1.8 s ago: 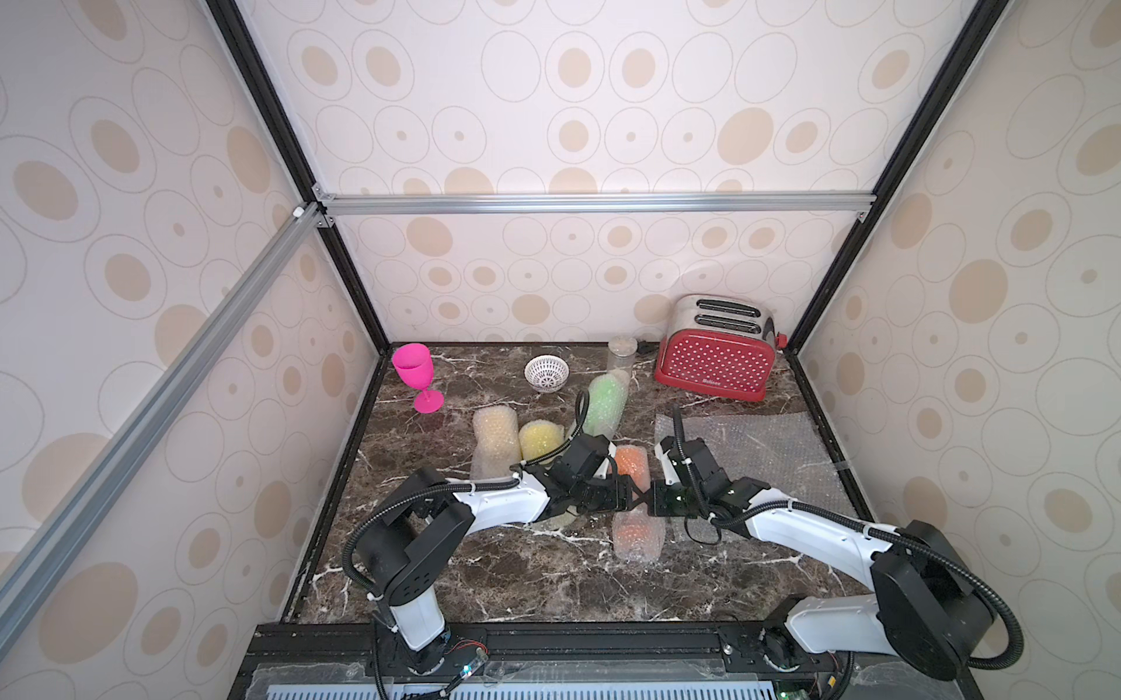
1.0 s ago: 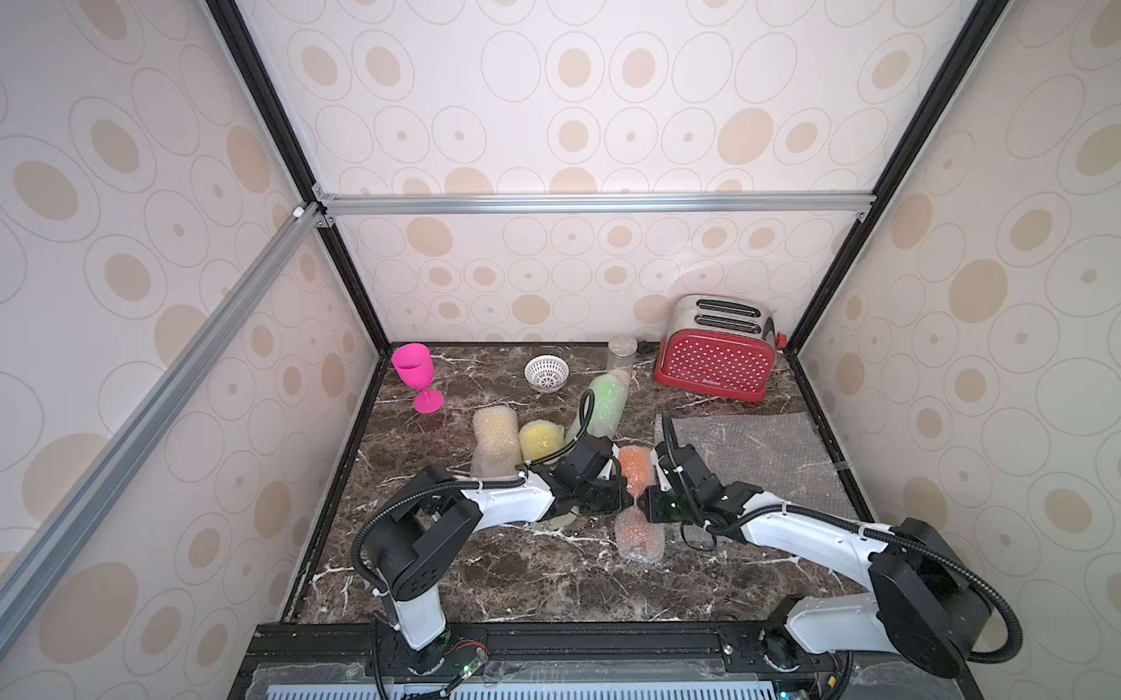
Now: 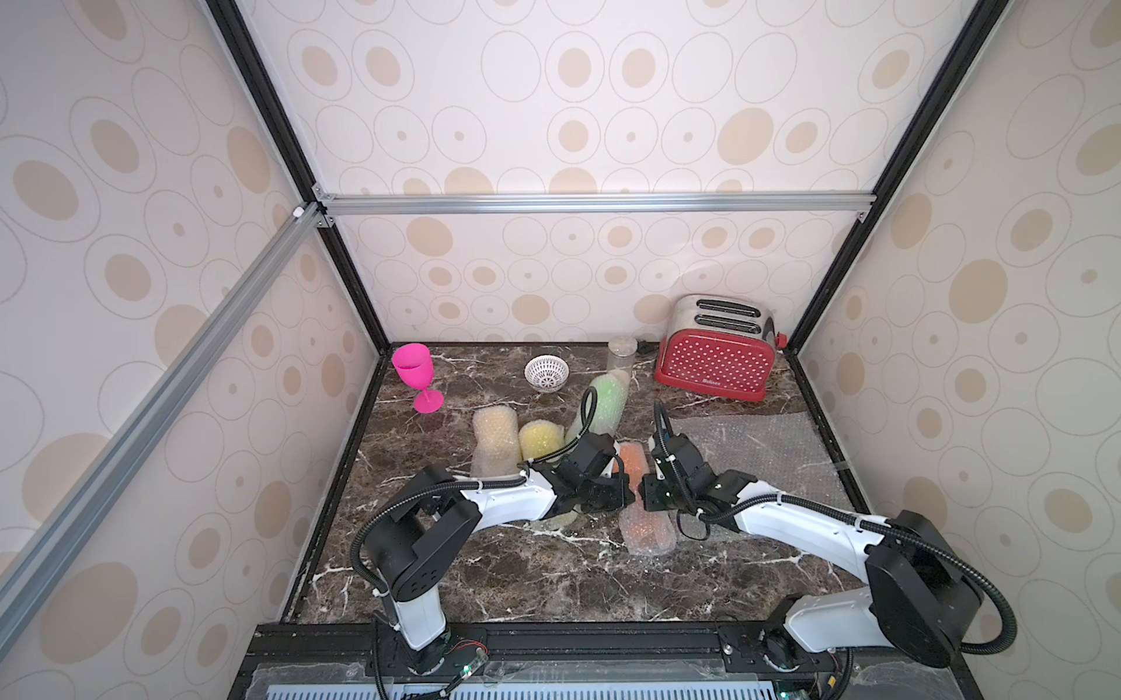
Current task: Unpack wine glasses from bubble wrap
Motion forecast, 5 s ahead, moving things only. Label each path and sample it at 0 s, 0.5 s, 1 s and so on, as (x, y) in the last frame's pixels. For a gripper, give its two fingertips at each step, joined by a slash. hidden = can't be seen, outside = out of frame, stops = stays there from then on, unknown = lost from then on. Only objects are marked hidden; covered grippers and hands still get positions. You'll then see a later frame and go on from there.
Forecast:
right gripper: (639, 495)/(639, 486) (641, 488)/(641, 480) (650, 481)/(650, 472) (657, 483)/(659, 475) (657, 497)/(659, 489) (657, 510)/(659, 503) (654, 507)/(656, 500) (649, 502)/(651, 495) (642, 501)/(644, 495) stops

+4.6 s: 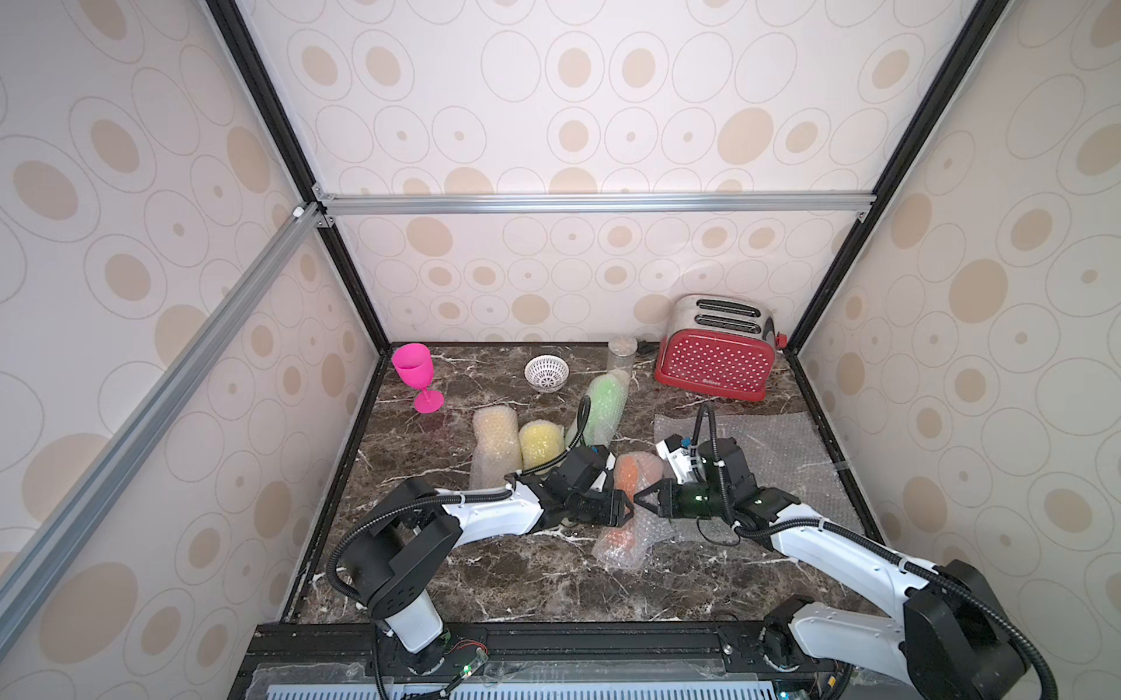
clear bubble wrap sheet: (632, 509) (633, 510) (636, 511) (652, 515) (651, 518) (651, 516) (652, 515) (654, 516) (663, 505) (678, 503) (693, 501)
left gripper: (634, 513)/(631, 504) (632, 513)/(629, 505) (627, 513)/(624, 506) (616, 514)/(613, 508) (614, 505)/(613, 496) (630, 500)/(629, 486) (633, 507)/(630, 496) (614, 510)/(612, 501) (590, 513)/(589, 506) stops
right gripper: (634, 501)/(636, 495) (636, 502)/(638, 496) (650, 501)/(650, 495) (683, 511)/(685, 505) (685, 514)/(686, 508) (671, 501)/(671, 496) (674, 496)/(675, 491) (705, 494)/(706, 488) (743, 496)/(745, 489) (748, 490)/(749, 482) (752, 484)/(753, 475)

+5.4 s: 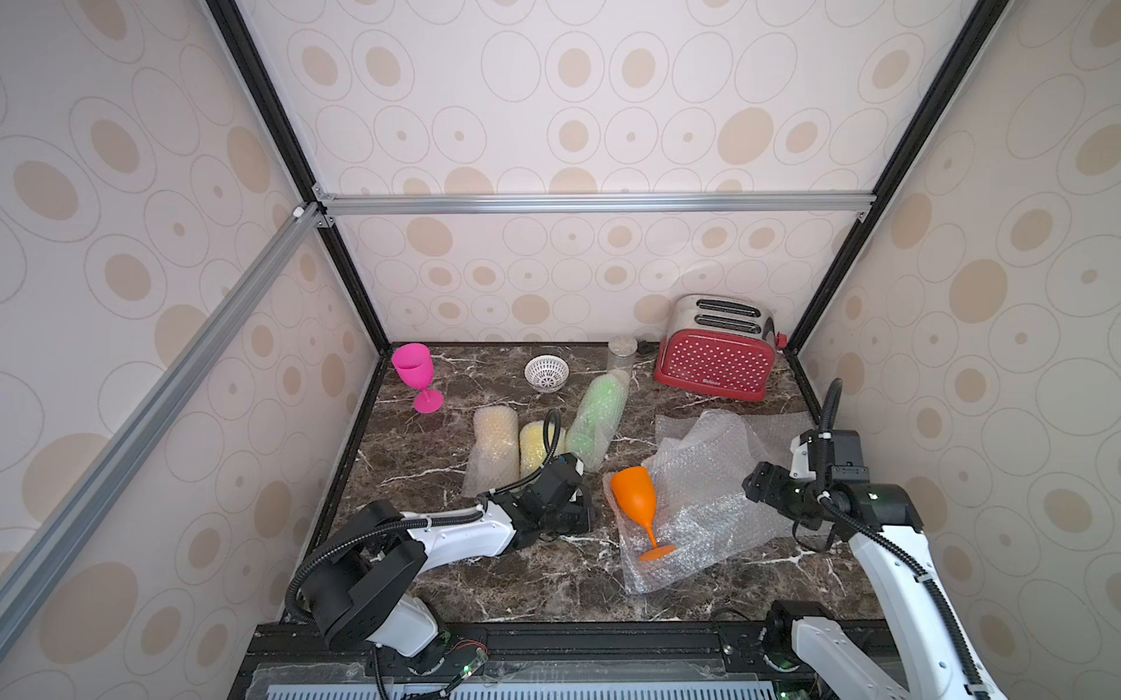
orange wine glass: (639, 506) (641, 506) (638, 507) (628, 510) (609, 516) (611, 516) (611, 516) (613, 516) (619, 514) (626, 512) (633, 514)
clear bubble wrap sheet: (697, 501) (694, 502) (693, 505) (687, 511) (676, 521) (676, 526) (676, 527) (676, 528) (672, 524) (666, 518) (664, 515)
left gripper: (592, 516)/(590, 509) (620, 515)/(617, 503) (613, 523)/(611, 514) (601, 532)/(599, 525) (583, 542)/(582, 535) (591, 532)/(587, 522) (589, 522)/(586, 507) (583, 516)/(581, 501) (582, 497)/(582, 484) (583, 474)/(584, 463) (587, 472)/(589, 460)
right gripper: (743, 488)/(746, 481) (736, 492)/(740, 481) (732, 490)/(737, 479) (737, 483)/(744, 472) (753, 469)/(764, 457) (724, 478)/(732, 468) (650, 524)/(654, 513) (620, 547)/(623, 536) (625, 548)/(630, 538) (635, 547)/(642, 536) (644, 550)/(651, 540)

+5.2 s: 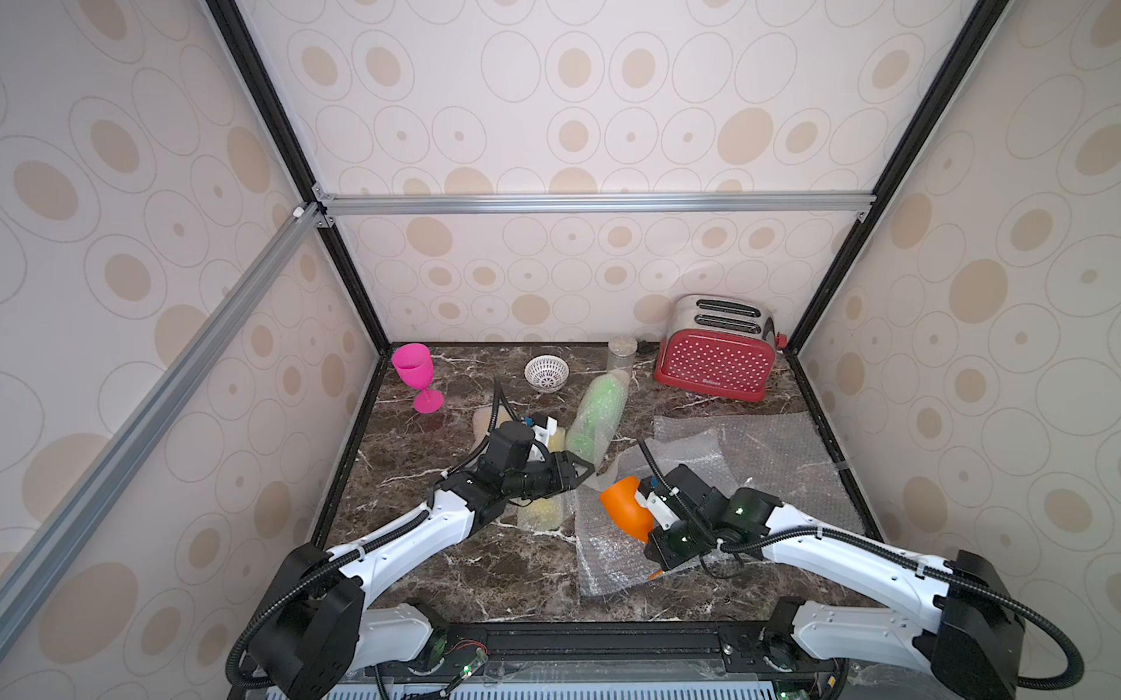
orange wine glass: (636, 516) (636, 509) (633, 511) (625, 488) (617, 459) (515, 396) (417, 390) (412, 402) (407, 414) (404, 422) (402, 422)
left gripper: (590, 476)/(592, 464) (601, 486)/(603, 476) (602, 486)/(603, 479) (596, 463)/(596, 456) (587, 434)/(587, 427) (490, 386)/(488, 378) (401, 380)/(399, 371) (397, 392)/(395, 382) (393, 404)/(390, 394) (418, 427)/(416, 415) (485, 465)/(488, 451)
right gripper: (646, 553)/(653, 542) (646, 544)/(655, 534) (648, 544)/(657, 534) (644, 532)/(657, 517) (639, 516)/(657, 497) (647, 491)/(665, 476) (648, 480)/(664, 466) (647, 479)/(662, 464) (645, 478)/(660, 463) (654, 480)/(667, 464) (679, 486)/(687, 468)

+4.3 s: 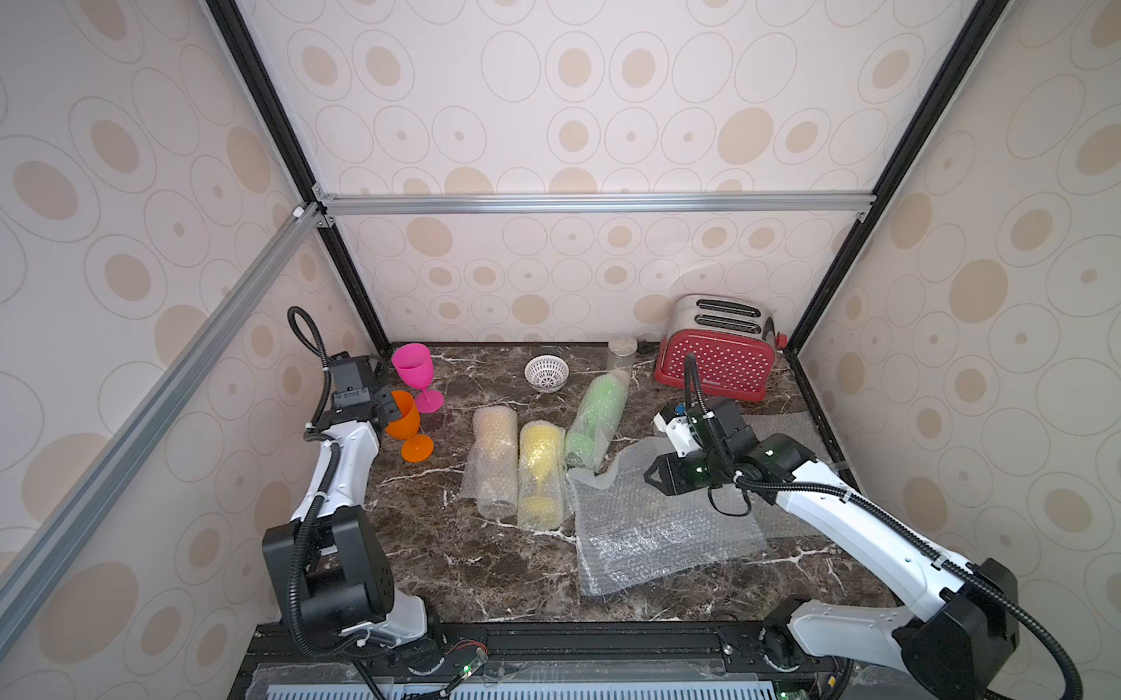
clear bubble wrap sheet: (664, 513) (664, 513) (664, 513) (664, 511) (658, 508) (648, 512) (646, 511) (642, 507) (664, 482) (713, 465) (728, 464)
left gripper: (391, 411)/(387, 401) (458, 450)/(459, 437) (526, 488)/(531, 473) (585, 548)/(587, 534) (572, 540)/(574, 531) (561, 538)/(563, 529) (559, 537)/(560, 528) (559, 530)/(560, 523) (576, 513)/(577, 505) (632, 483)/(633, 474) (649, 474)/(652, 461)
right gripper: (645, 478)/(659, 462) (669, 484)/(679, 466) (694, 490)/(699, 471) (713, 504)/(718, 486) (720, 510)/(724, 498) (716, 522)/(720, 513) (716, 540)/(720, 532) (715, 543)/(718, 534) (737, 517)/(741, 509) (776, 496)/(780, 487) (789, 483)/(795, 471)

